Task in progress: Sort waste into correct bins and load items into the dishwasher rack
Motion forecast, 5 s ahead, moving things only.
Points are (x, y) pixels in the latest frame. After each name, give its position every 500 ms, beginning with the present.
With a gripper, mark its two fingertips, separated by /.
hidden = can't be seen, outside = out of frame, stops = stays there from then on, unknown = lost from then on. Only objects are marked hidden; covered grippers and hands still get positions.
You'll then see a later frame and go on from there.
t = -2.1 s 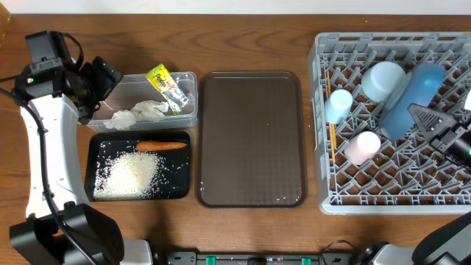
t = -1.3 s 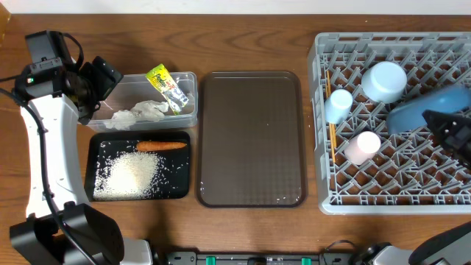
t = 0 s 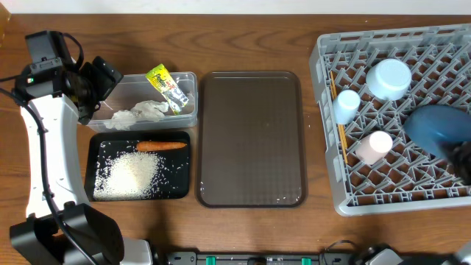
large dark blue bowl: (441, 132) (442, 134) (436, 139) (436, 140) (436, 140) (436, 140) (436, 140) (435, 140) (433, 141) stops
robot's right gripper: (446, 142)/(452, 152) (469, 120)/outside (444, 147)/(449, 153) (395, 114)/(411, 120) (339, 116)/(356, 112) (329, 123)/(341, 121) (326, 132)/(336, 131) (331, 130)/(333, 130) (326, 127)/(328, 127) (313, 128)/(331, 129) (312, 96)/(348, 96)

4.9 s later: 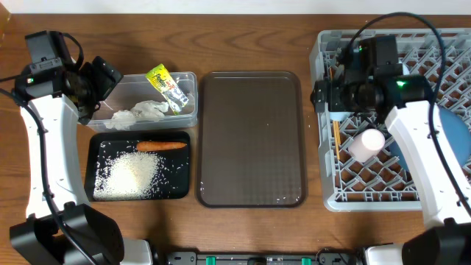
robot's right gripper: (312, 97)/(348, 96) (312, 97)/(348, 96) (312, 97)/(348, 96) (321, 92)/(362, 86) (380, 190)/(437, 171) (388, 244)/(444, 227) (368, 197)/(420, 184) (340, 152)/(382, 143) (334, 152)/(375, 144) (331, 155)/(371, 148) (344, 151)/(385, 150)

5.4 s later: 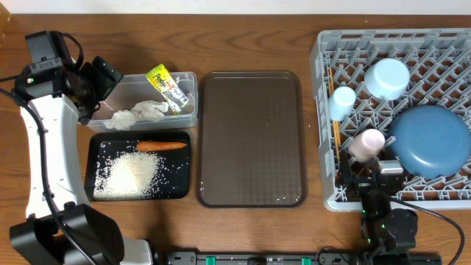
robot's left gripper: (94, 105)/(117, 76) (94, 105)/(117, 76) (94, 105)/(117, 76) (90, 100)/(115, 71) (117, 94)/(154, 75) (109, 149)/(149, 149) (141, 172)/(174, 168) (144, 145)/(174, 146) (145, 144)/(178, 146) (145, 147)/(183, 154) (141, 147)/(179, 154)

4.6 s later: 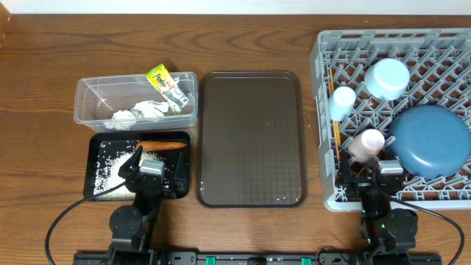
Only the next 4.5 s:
robot's left gripper: (145, 147)/(182, 154) (140, 147)/(179, 154) (139, 147)/(178, 153) (133, 148)/(172, 152) stops

